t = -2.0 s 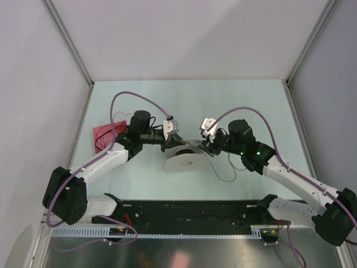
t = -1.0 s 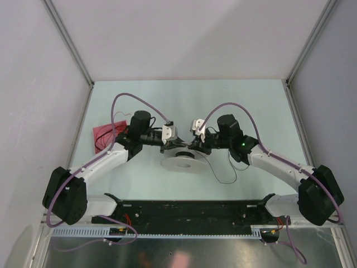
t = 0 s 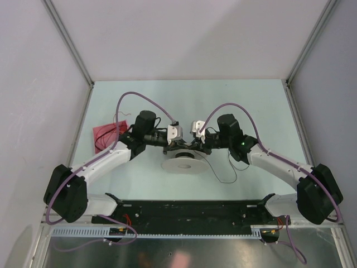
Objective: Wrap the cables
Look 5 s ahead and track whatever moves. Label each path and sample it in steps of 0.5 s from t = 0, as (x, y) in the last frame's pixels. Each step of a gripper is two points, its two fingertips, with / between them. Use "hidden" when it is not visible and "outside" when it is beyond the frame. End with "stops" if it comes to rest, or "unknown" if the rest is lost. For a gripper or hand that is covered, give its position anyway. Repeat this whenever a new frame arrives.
white perforated spool: (185, 157) (185, 157) (183, 157) (182, 156) (179, 155) (176, 153) (172, 150) (169, 150) stops
thin black cable: (220, 167) (220, 167) (220, 167) (220, 166) (218, 164) (216, 160) stops
robot's left gripper: (189, 147)/(189, 147) (187, 145)/(187, 145) (185, 145)/(185, 145) (183, 145)/(183, 145) (178, 143)/(178, 143) (174, 140)/(174, 140) (168, 137)/(168, 137) (167, 137)/(167, 137) (170, 135)/(170, 135) (172, 134)/(172, 134) (168, 136)/(168, 136)
robot's right gripper: (188, 147)/(188, 147) (199, 148)/(201, 138) (202, 159)/(205, 150) (203, 163)/(203, 163) (207, 156)/(207, 156) (207, 156)/(212, 150) (211, 149)/(221, 137) (212, 150)/(220, 137) (212, 152)/(220, 139) stops

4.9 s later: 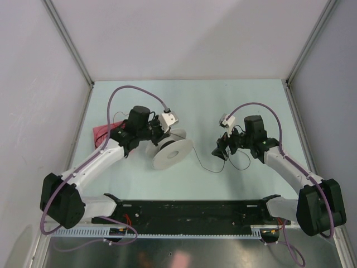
white perforated spool: (169, 149) (167, 147) (164, 145) (163, 145) (165, 156) (168, 162) (168, 161) (169, 160) (170, 160) (169, 153) (167, 145)
thin black cable: (214, 161) (211, 160) (209, 158) (208, 158) (210, 165) (213, 170) (213, 170) (213, 170) (213, 170) (211, 166) (209, 160)
robot's left gripper: (169, 136)/(169, 136) (162, 133)/(162, 133) (157, 131)/(157, 131) (156, 130)/(156, 130) (166, 151)/(166, 151) (169, 151)/(169, 151) (169, 149)/(169, 149) (171, 147)/(171, 148) (172, 146)/(172, 148) (172, 144)/(172, 146) (161, 130)/(161, 130)
robot's right gripper: (212, 153)/(220, 140) (210, 154)/(218, 141) (204, 157)/(210, 141) (202, 154)/(207, 137) (196, 141)/(200, 123) (183, 154)/(183, 142) (179, 150)/(179, 150) (180, 149)/(180, 149) (181, 149)/(181, 149) (183, 146)/(184, 138) (205, 139)/(211, 125)

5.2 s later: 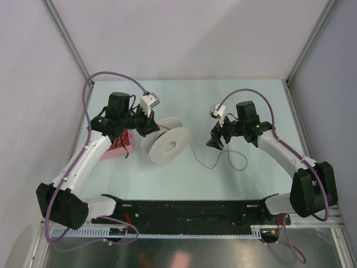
white perforated spool: (166, 141) (166, 134) (162, 130) (157, 121) (150, 111) (163, 122) (163, 143) (169, 131) (168, 127) (166, 132) (163, 126)
thin black cable: (208, 157) (206, 155) (203, 151) (199, 145) (191, 144) (181, 156) (179, 134) (189, 128) (195, 129) (194, 131) (184, 131)
robot's left gripper: (159, 128)/(159, 128) (156, 121)/(156, 121) (151, 117)/(151, 117) (142, 109)/(142, 109) (134, 104)/(134, 104) (148, 115)/(148, 115) (154, 133)/(154, 133) (157, 126)/(157, 126) (152, 115)/(152, 115) (154, 120)/(154, 120) (147, 112)/(147, 112)
robot's right gripper: (207, 144)/(212, 131) (206, 162)/(207, 146) (204, 168)/(202, 156) (206, 156)/(206, 153) (203, 155)/(203, 155) (179, 163)/(179, 163) (175, 119)/(175, 119) (193, 104)/(193, 104) (193, 114)/(193, 114) (196, 123)/(196, 123) (207, 132)/(213, 121)

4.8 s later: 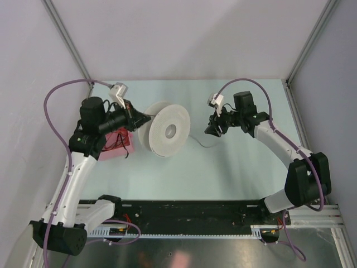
white perforated spool: (164, 129) (162, 119) (162, 102) (162, 93) (162, 89) (162, 93) (160, 106) (157, 120) (166, 142) (179, 153) (182, 162)
thin black cable: (186, 133) (179, 128) (177, 130) (176, 125) (177, 120) (174, 126) (168, 137) (161, 148) (159, 146) (169, 135) (188, 131)
robot's left gripper: (150, 117)/(150, 117) (146, 107)/(146, 107) (141, 88)/(141, 88) (137, 81)/(137, 81) (137, 77)/(137, 77) (137, 75)/(137, 75) (128, 78)/(128, 78) (145, 110)/(145, 110) (161, 129)/(161, 129) (170, 138)/(170, 138) (172, 148)/(172, 148)
robot's right gripper: (205, 131)/(209, 125) (210, 134)/(219, 119) (210, 148)/(214, 130) (197, 155)/(202, 137) (186, 154)/(193, 141) (177, 172)/(179, 161) (176, 178)/(176, 178) (171, 184)/(171, 184) (164, 137)/(164, 137) (181, 107)/(181, 107) (217, 89)/(217, 89)

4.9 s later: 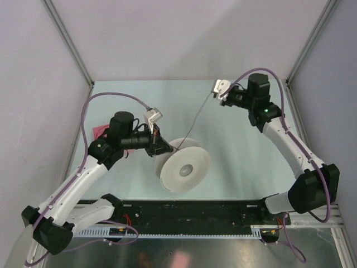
white perforated spool: (183, 165) (177, 143) (170, 122) (162, 123) (161, 121) (169, 108) (170, 106) (170, 105) stops
thin black cable: (189, 132) (185, 129) (180, 125) (171, 133) (169, 128) (175, 117) (177, 116) stops
robot's left gripper: (173, 148)/(173, 148) (162, 132)/(162, 132) (150, 113)/(150, 113) (144, 115)/(144, 115) (143, 114)/(143, 114) (149, 97)/(149, 97) (150, 92)/(150, 92) (150, 89)/(150, 89) (150, 90)/(150, 90) stops
robot's right gripper: (212, 91)/(212, 91) (227, 100)/(227, 100) (211, 137)/(211, 137) (184, 162)/(184, 162) (190, 153)/(190, 153) (194, 141)/(194, 141) (200, 138)/(205, 123) (203, 139)/(211, 126) (194, 145)/(199, 138) (193, 143)/(196, 140) (194, 141)/(196, 139)

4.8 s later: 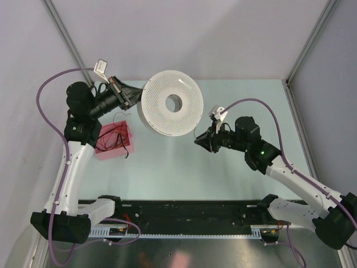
white perforated spool: (171, 103) (170, 103) (169, 103) (175, 119) (174, 129) (168, 125) (170, 124) (171, 124) (171, 122) (164, 119) (159, 121)
thin black cable: (177, 113) (177, 115) (175, 124) (173, 126) (170, 127) (168, 125) (170, 124) (170, 124) (171, 123) (164, 122) (160, 124)
robot's left gripper: (150, 91)/(150, 91) (150, 92)/(150, 92) (149, 95)/(149, 95) (163, 111)/(163, 111) (164, 116)/(164, 116) (164, 116)/(164, 116) (165, 114)/(165, 114) (165, 117)/(165, 117) (163, 113)/(163, 113) (152, 106)/(152, 106) (147, 103)/(147, 103)
robot's right gripper: (195, 141)/(196, 139) (195, 140)/(195, 140) (183, 159)/(183, 159) (171, 148)/(171, 148) (171, 122)/(171, 122) (175, 127)/(175, 127) (175, 128)/(175, 128) (174, 134)/(174, 134) (177, 130)/(177, 130) (174, 134)/(174, 134) (165, 129)/(165, 129)

